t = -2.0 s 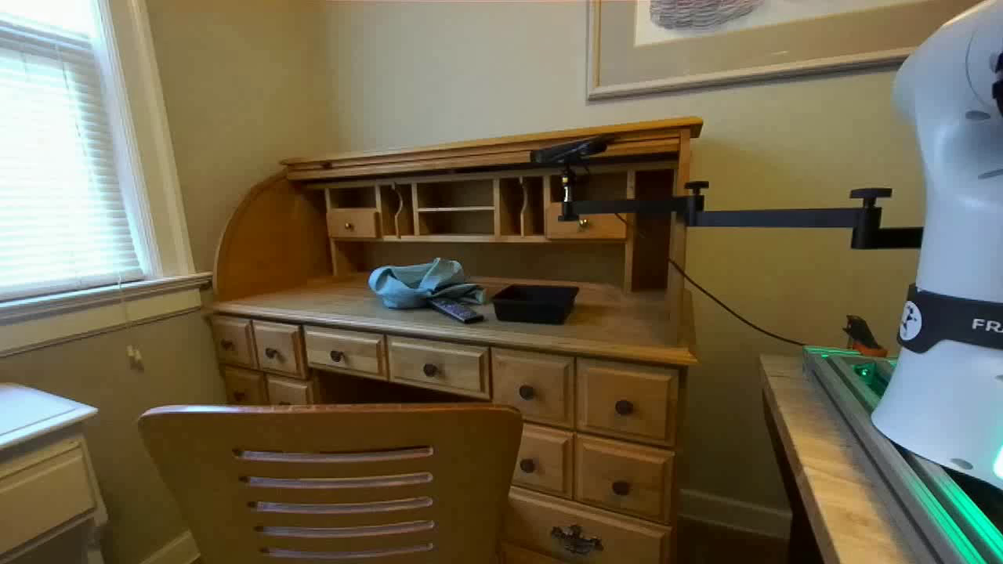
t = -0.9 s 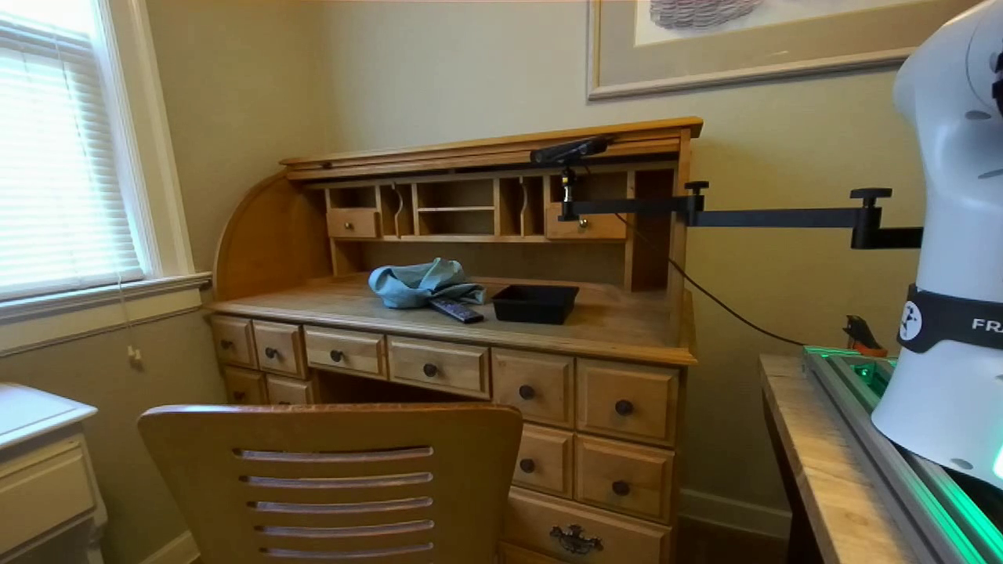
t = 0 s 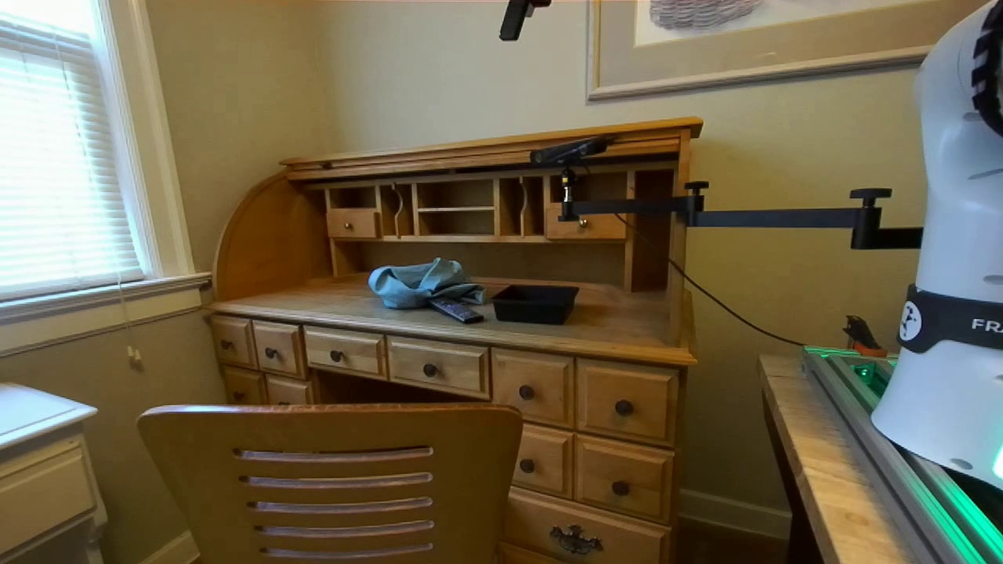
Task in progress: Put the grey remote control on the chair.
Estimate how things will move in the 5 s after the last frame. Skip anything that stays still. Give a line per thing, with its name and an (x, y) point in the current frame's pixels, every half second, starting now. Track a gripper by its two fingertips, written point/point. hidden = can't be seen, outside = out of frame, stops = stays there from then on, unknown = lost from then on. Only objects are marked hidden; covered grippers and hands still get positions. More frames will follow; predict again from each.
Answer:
gripper: (505, 39)/outside (499, 75)/(440, 33) (501, 84)/(444, 45) (507, 112)/(458, 91) (491, 139)/(449, 130) (479, 157)/(440, 151) (474, 156)/(434, 149) (476, 168)/(438, 163) (449, 190)/(412, 188) (430, 219)/(394, 222) (431, 242)/(395, 248)

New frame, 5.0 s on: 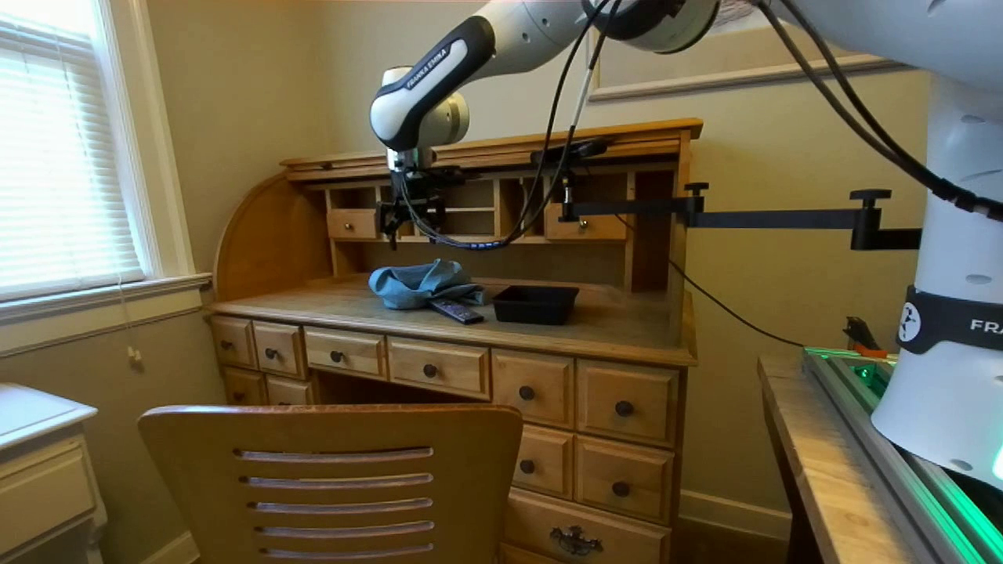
grey remote control: (456, 310) (456, 310) (456, 310) (456, 310) (456, 310) (456, 310) (456, 310) (456, 310) (456, 310) (403, 304) (367, 303)
gripper: (431, 242)/(395, 248) (438, 261)/(401, 268) (458, 275)/(422, 282) (462, 276)/(426, 283) (468, 289)/(432, 297) (468, 301)/(433, 310) (471, 304)/(437, 313) (467, 312)/(438, 319) (464, 312)/(441, 318) (411, 304)/(387, 310) (373, 303)/(350, 310)

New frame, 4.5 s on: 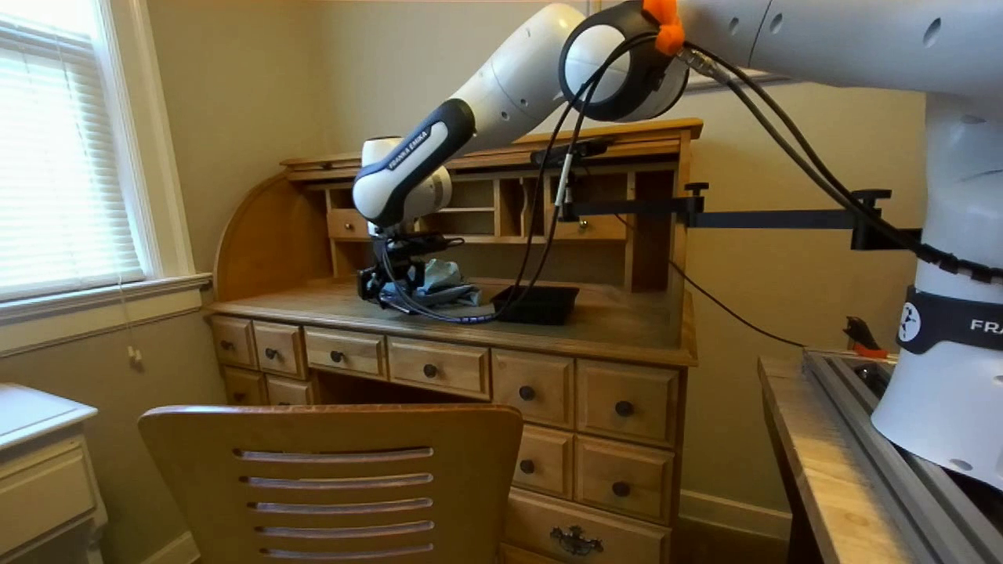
grey remote control: (400, 304) (365, 303) (331, 302) hidden hidden hidden hidden hidden hidden hidden hidden
gripper: (408, 304)/(384, 310) (370, 303)/(347, 310) (343, 306)/(321, 313) (341, 321)/(320, 329) (318, 386)/(297, 397) (340, 429)/(320, 441) (375, 447)/(352, 459) (376, 449)/(352, 461) (409, 476)/(384, 494) (448, 487)/(425, 510) (453, 500)/(429, 525)

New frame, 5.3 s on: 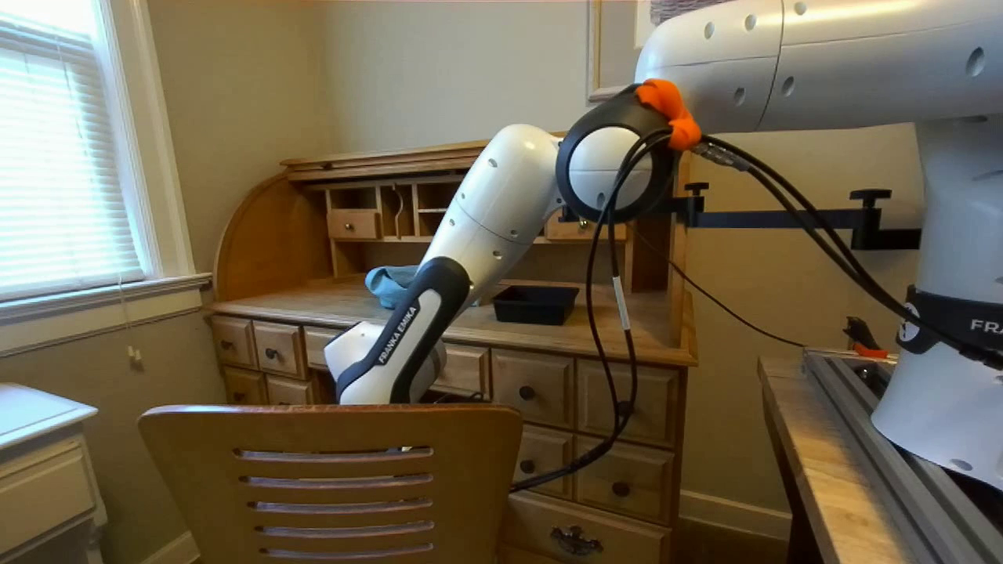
gripper: (454, 498)/(431, 523) (458, 495)/(433, 518) (460, 500)/(434, 523) (440, 501)/(417, 526) (430, 497)/(415, 525) (415, 503)/(407, 534) (442, 516)/(433, 545) (453, 520)/(443, 548) stops

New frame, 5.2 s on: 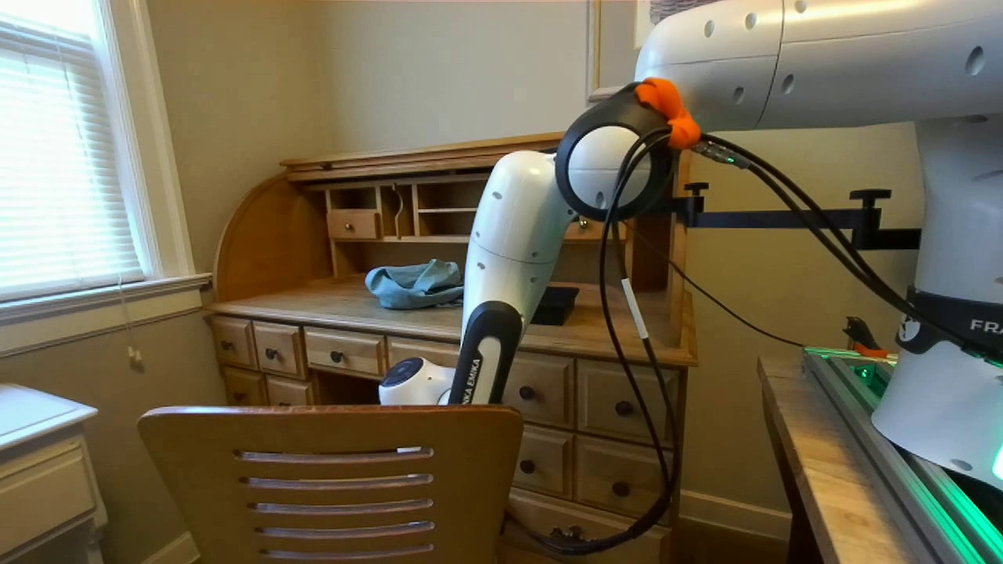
gripper: (461, 518)/(451, 546) (472, 482)/(459, 507) (478, 481)/(463, 506) (464, 485)/(449, 510) (467, 482)/(450, 512) (470, 478)/(450, 513) (461, 456)/(436, 492) (441, 425)/(411, 455) (413, 384)/(386, 412) (424, 312)/(402, 337) (423, 240)/(398, 264)

